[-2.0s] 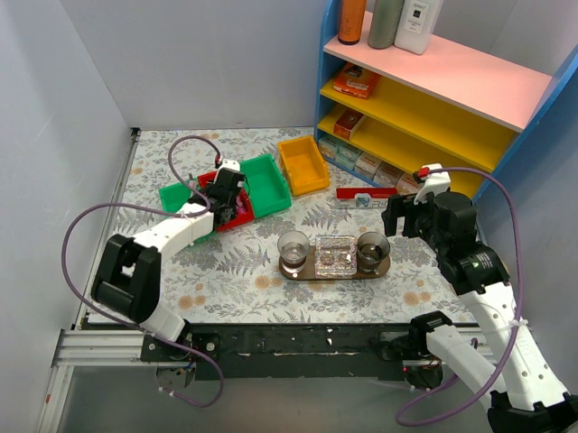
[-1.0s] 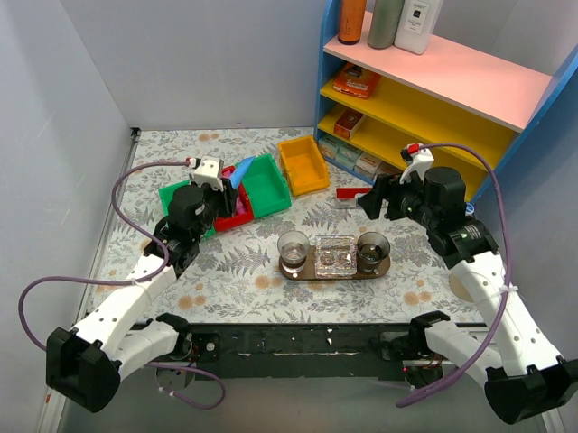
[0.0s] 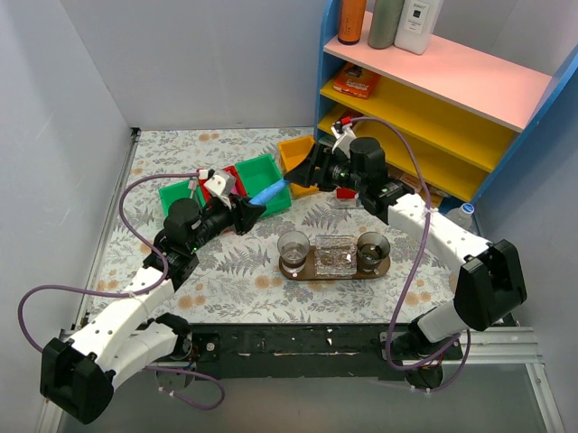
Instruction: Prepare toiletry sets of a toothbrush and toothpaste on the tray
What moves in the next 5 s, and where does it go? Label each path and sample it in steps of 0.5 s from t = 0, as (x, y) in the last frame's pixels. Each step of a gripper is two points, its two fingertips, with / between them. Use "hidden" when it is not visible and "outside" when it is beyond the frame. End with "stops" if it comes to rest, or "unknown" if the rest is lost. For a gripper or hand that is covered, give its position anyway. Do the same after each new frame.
blue toothpaste tube: (268, 193) (273, 194) (272, 195) (270, 196) (268, 195) (266, 195) (266, 194) (267, 193) (273, 190) (296, 192) (319, 194)
robot's left gripper: (258, 201)/(265, 205) (261, 204)/(268, 209) (260, 204)/(267, 209) (257, 204)/(265, 209) (255, 201)/(263, 206) (255, 203)/(263, 208) (257, 205)/(265, 210) (257, 205)/(265, 210) (257, 205)/(272, 215) (249, 200)/(276, 216) (237, 187)/(262, 193)
robot's right gripper: (286, 175)/(302, 178) (284, 168)/(295, 172) (282, 170)/(293, 174) (279, 174)/(290, 178) (276, 175)/(288, 180) (276, 176)/(286, 180) (278, 176)/(283, 178) (278, 171)/(281, 173) (280, 168)/(280, 168) (282, 165)/(282, 165) (328, 142)/(328, 142)

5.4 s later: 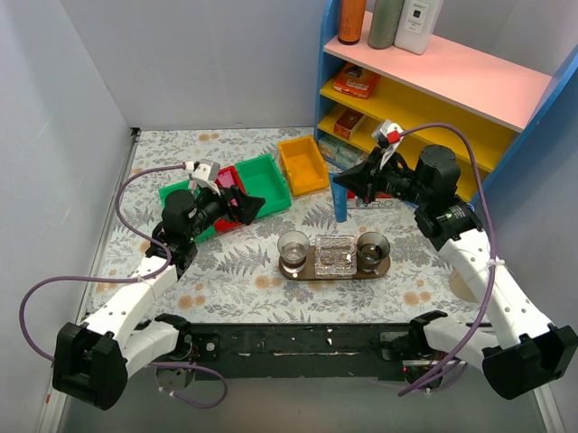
blue toothpaste tube: (339, 197) (338, 219) (341, 224) (340, 226) (340, 229) (340, 232) (341, 236) (341, 239) stops
robot's right gripper: (334, 176)/(334, 176) (331, 201)/(331, 201) (336, 207)/(336, 207) (336, 209)/(336, 209) (336, 211)/(336, 211) (337, 216)/(337, 216) (338, 219)/(338, 219) (338, 223)/(338, 223) stops

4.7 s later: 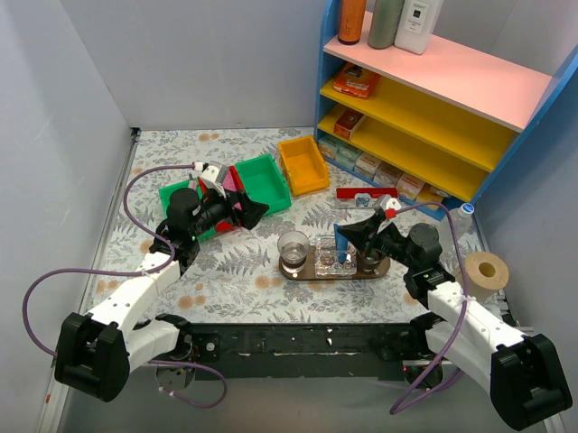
robot's left gripper: (245, 195)/(268, 205) (245, 195)/(268, 205) (245, 195)/(268, 205) (245, 195)/(268, 205) (241, 196)/(266, 204) (234, 197)/(261, 201) (223, 195)/(246, 198) (222, 195)/(239, 193) (218, 192)/(231, 187) (220, 190)/(231, 184) (224, 191)/(235, 185)
robot's right gripper: (339, 226)/(339, 226) (339, 227)/(339, 227) (338, 228)/(341, 225) (336, 231)/(345, 220) (337, 228)/(352, 212) (343, 220)/(362, 202) (362, 203)/(386, 188) (372, 217)/(398, 202) stops

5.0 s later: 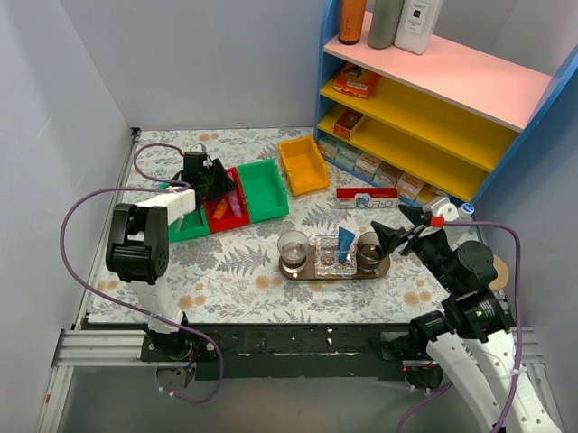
pink toothpaste tube: (232, 196) (232, 196) (232, 191) (226, 182) (220, 173) (256, 185) (271, 197) (275, 203) (275, 203) (275, 203) (278, 196)
robot's left gripper: (224, 191)/(235, 185) (226, 190)/(234, 186) (224, 184)/(232, 180) (217, 175)/(225, 172) (214, 163)/(223, 162) (253, 174)/(262, 178) (271, 186)/(278, 192) (276, 192)/(283, 198) (277, 193)/(284, 198) (277, 192)/(285, 198) (272, 189)/(284, 198)
robot's right gripper: (373, 220)/(398, 205) (373, 220)/(398, 205) (373, 220)/(398, 205) (372, 220)/(397, 206) (365, 206)/(386, 191) (336, 186)/(353, 175) (297, 178)/(312, 168) (278, 178)/(290, 169) (275, 182)/(284, 175) (278, 183)/(279, 182) (276, 179)/(276, 179)

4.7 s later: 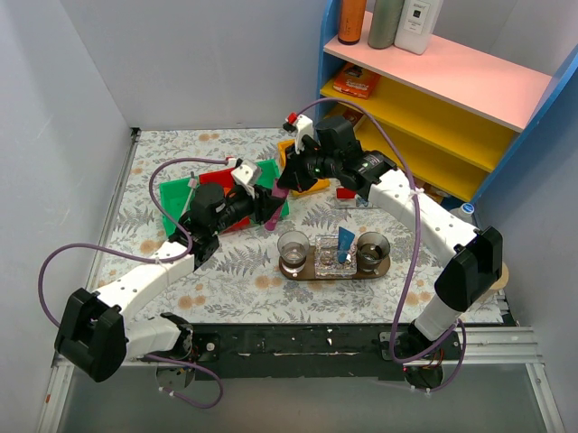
pink toothpaste tube: (275, 203) (287, 183) (313, 174) (333, 190) (333, 213) (331, 225) stops
robot's left gripper: (277, 193)/(284, 198) (263, 181)/(289, 199) (236, 171)/(268, 177) (228, 174)/(260, 177) (228, 175)/(260, 177) (228, 175)/(260, 177) stops
robot's right gripper: (278, 183)/(278, 183) (281, 171)/(281, 171) (321, 150)/(321, 150) (339, 175)/(339, 175) (333, 199)/(333, 199) (334, 209)/(334, 209) stops

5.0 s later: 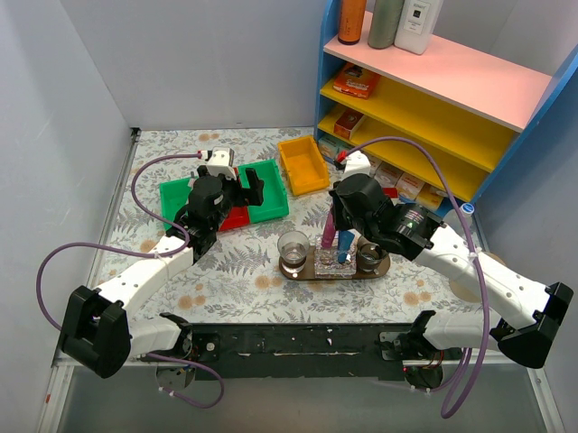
pink toothpaste tube: (330, 228) (331, 231) (332, 233) (331, 236) (329, 238) (329, 241) (328, 244) stops
robot's right gripper: (333, 210)/(333, 210) (332, 210)/(332, 210) (332, 214)/(332, 214) (333, 220)/(333, 220) (331, 220)/(331, 220) (331, 223)/(331, 223) (330, 225)/(330, 225) (330, 226)/(330, 226) (329, 226)/(329, 226) (323, 227)/(335, 224) (320, 224)/(342, 218)

